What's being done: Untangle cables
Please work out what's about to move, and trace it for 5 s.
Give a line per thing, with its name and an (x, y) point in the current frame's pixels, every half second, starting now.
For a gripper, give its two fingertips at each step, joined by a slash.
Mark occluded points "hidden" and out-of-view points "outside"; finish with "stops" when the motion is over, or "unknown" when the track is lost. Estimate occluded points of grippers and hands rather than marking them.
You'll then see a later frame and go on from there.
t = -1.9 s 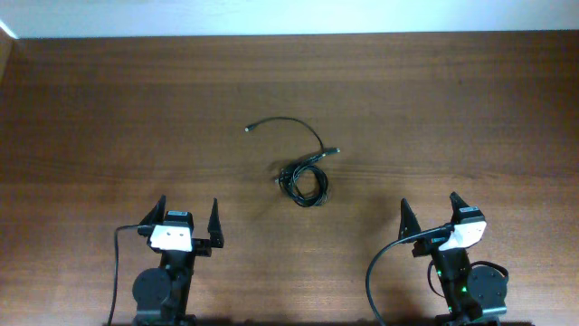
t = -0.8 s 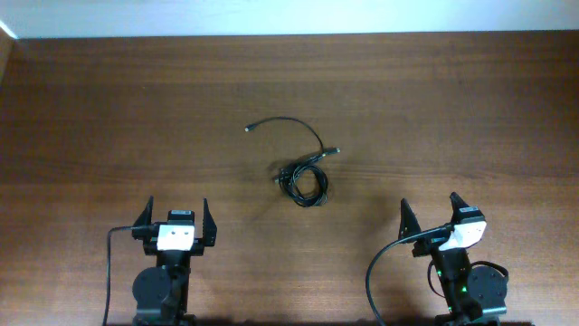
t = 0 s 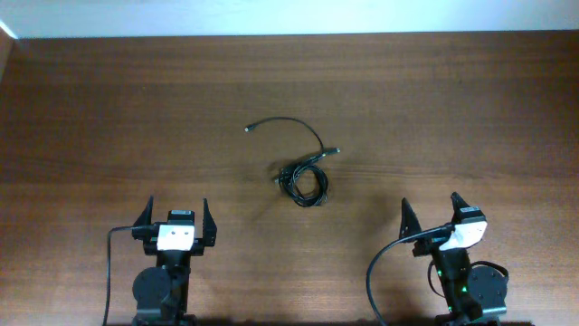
black cable bundle: (302, 172) (302, 172) (302, 172) (302, 172) (302, 172) (302, 172) (303, 173) (304, 175) (303, 130) (305, 118) (309, 121)
robot's left gripper: (154, 198)/(204, 200) (153, 198)/(203, 200) (168, 193)/(217, 201) (167, 157)/(220, 172) (194, 132)/(237, 140) (247, 157)/(276, 156) (273, 185)/(296, 182) (282, 190)/(289, 189) (282, 128)/(282, 128) (292, 122)/(292, 122) (290, 115)/(290, 115)
robot's right gripper: (405, 200)/(451, 194) (410, 198)/(457, 195) (389, 209)/(432, 194) (401, 186)/(449, 172) (395, 147)/(442, 138) (391, 158)/(436, 154) (395, 158)/(441, 153) (395, 158)/(441, 153) (393, 136)/(440, 136) (353, 125)/(388, 130) (329, 103)/(357, 107)

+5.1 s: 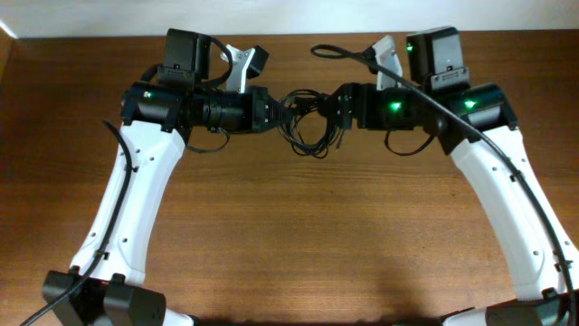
black cable bundle: (309, 121) (303, 114) (302, 118) (240, 133) (258, 145) (303, 144) (310, 135) (315, 134) (319, 130) (326, 109) (285, 147)
robot's left gripper: (290, 115)/(290, 115) (285, 103)/(285, 103) (252, 102)/(252, 102) (219, 110)/(219, 110) (231, 117)/(231, 117) (293, 119)/(293, 119) (288, 101)/(288, 101) (294, 100)/(294, 100) (292, 98)/(292, 98) (268, 116)/(268, 116) (254, 125)/(254, 125)
robot's right gripper: (321, 109)/(349, 111) (312, 114)/(326, 115) (317, 116)/(318, 116) (391, 117)/(401, 122) (406, 119)/(434, 131) (368, 109)/(385, 114) (310, 113)/(319, 116) (303, 109)/(313, 113) (304, 107)/(304, 107) (386, 71)/(386, 71) (468, 68)/(468, 69)

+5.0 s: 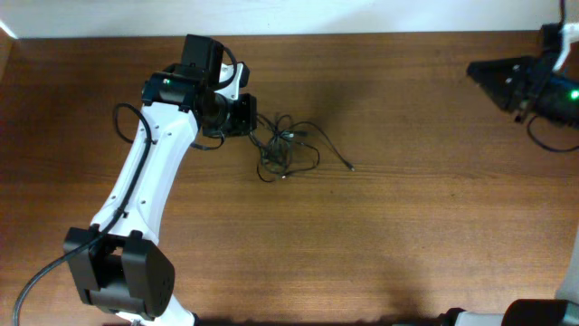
black cable bundle: (285, 147) (322, 121) (336, 116) (344, 129) (334, 137) (325, 141) (317, 146) (315, 147) (316, 148) (344, 125) (355, 124)
robot's left gripper: (254, 125)/(254, 125) (304, 99)/(304, 99) (312, 84)/(312, 84) (327, 96)/(327, 96) (321, 101)/(321, 101) (315, 117)/(315, 117) (312, 118)/(312, 118) (310, 117)/(310, 117) (310, 117)/(310, 117) (284, 116)/(284, 116) (281, 118)/(281, 118)
robot's right gripper: (468, 68)/(468, 69) (375, 96)/(389, 106) (365, 91)/(381, 98) (360, 91)/(373, 100) (356, 102)/(367, 111) (343, 111)/(356, 122) (328, 104)/(340, 114) (327, 122)/(340, 132) (323, 125)/(324, 126) (396, 86)/(396, 86) (450, 94)/(450, 94)

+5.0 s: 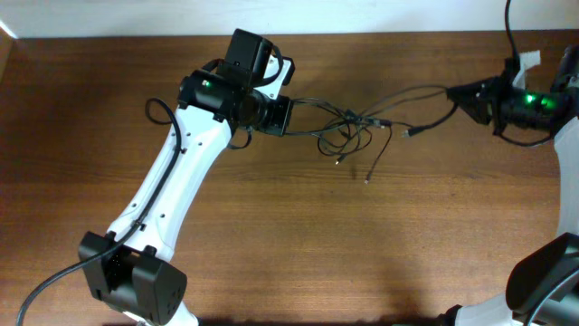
black cable bundle: (355, 124) (309, 153) (316, 146) (339, 117) (330, 125) (323, 128) (329, 118) (327, 112) (332, 111) (326, 113) (306, 118)
robot's left gripper: (281, 118)/(281, 118) (275, 125)/(275, 125) (287, 116)/(287, 116) (320, 79)/(320, 79) (304, 98)/(304, 98) (300, 88)/(300, 88) (297, 83)/(297, 83) (291, 78)/(291, 78) (283, 79)/(283, 79) (278, 80)/(278, 80) (305, 87)/(305, 87)
robot's right gripper: (450, 94)/(450, 94) (463, 119)/(466, 122) (451, 118)/(473, 138) (383, 116)/(402, 128) (384, 119)/(405, 132) (359, 118)/(381, 127) (343, 119)/(363, 129) (335, 117)/(351, 125) (345, 129)/(345, 129) (433, 145)/(433, 145) (419, 131)/(431, 135)

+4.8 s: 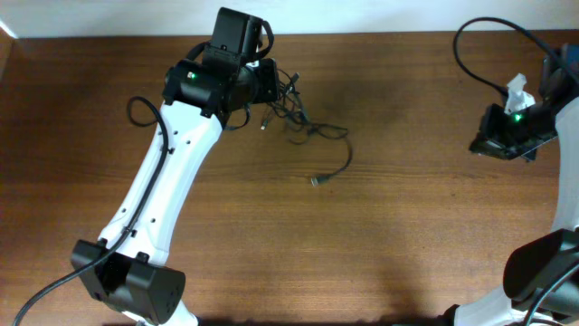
black cable bundle: (299, 118) (315, 120) (331, 121) (333, 120) (330, 116) (343, 101) (351, 100) (334, 126) (322, 101) (330, 90) (323, 92)
robot's left gripper: (264, 82)/(264, 82) (318, 72)/(318, 72) (319, 75)/(319, 75) (305, 71)/(305, 71) (315, 76)/(315, 76) (277, 81)/(277, 81) (277, 86)/(277, 86) (249, 90)/(249, 90) (306, 44)/(306, 44) (297, 32)/(297, 32) (295, 31)/(295, 31)
robot's right gripper: (468, 147)/(469, 147) (381, 113)/(401, 119) (363, 98)/(379, 107) (334, 95)/(350, 105) (317, 94)/(330, 103) (350, 83)/(350, 83) (444, 67)/(444, 67) (522, 133)/(524, 135) (411, 107)/(429, 113) (358, 102)/(377, 106) (331, 94)/(346, 102)

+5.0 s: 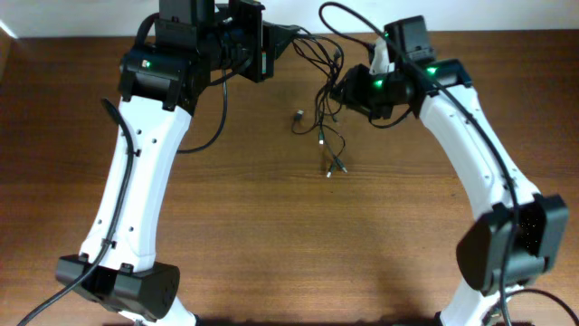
black cable bundle: (323, 92) (333, 118) (327, 124) (321, 129) (317, 132) (316, 130) (316, 126) (297, 123) (278, 121) (272, 120) (280, 118)
robot's left gripper: (295, 31)/(295, 31) (252, 87)/(252, 87) (256, 77)/(256, 77) (300, 80)/(300, 80) (295, 85)/(295, 85) (294, 89)/(294, 89) (298, 66)/(298, 66) (325, 64)/(325, 64) (305, 56)/(305, 56) (247, 48)/(247, 48) (245, 52)/(245, 52)
robot's right gripper: (331, 94)/(346, 102) (382, 119)/(382, 119) (450, 111)/(460, 117) (376, 93)/(395, 108) (350, 111)/(369, 124) (348, 105)/(349, 106) (346, 102)/(346, 102) (306, 80)/(307, 80) (294, 90)/(328, 91) (286, 106)/(323, 114) (271, 100)/(292, 115)

